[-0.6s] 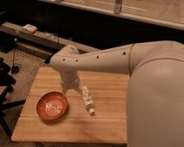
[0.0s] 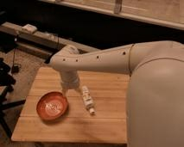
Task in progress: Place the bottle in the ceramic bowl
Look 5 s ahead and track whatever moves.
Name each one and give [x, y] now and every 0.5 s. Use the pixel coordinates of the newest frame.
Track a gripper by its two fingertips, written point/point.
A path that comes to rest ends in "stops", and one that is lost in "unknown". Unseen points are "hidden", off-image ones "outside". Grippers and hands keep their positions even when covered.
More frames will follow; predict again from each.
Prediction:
small white bottle: [88, 100] [88, 100] [88, 100] [88, 100] [88, 100] [88, 100] [88, 101] [88, 101] [88, 102] [86, 102] [82, 102]
robot's right gripper: [64, 98]/[82, 96] [64, 98]/[82, 96] [64, 98]/[82, 96] [64, 98]/[82, 96] [65, 98]/[83, 96] [72, 99]/[87, 97] [74, 97]/[88, 95] [75, 98]/[89, 95] [76, 100]/[90, 96] [81, 101]/[86, 99] [79, 99]/[80, 99]

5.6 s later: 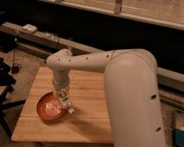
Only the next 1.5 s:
small white bottle: [64, 100] [58, 102] [56, 103] [55, 103]
robot's right gripper: [61, 98]/[62, 98] [52, 103]/[58, 99] [44, 107]/[60, 97] [42, 107]/[59, 97]

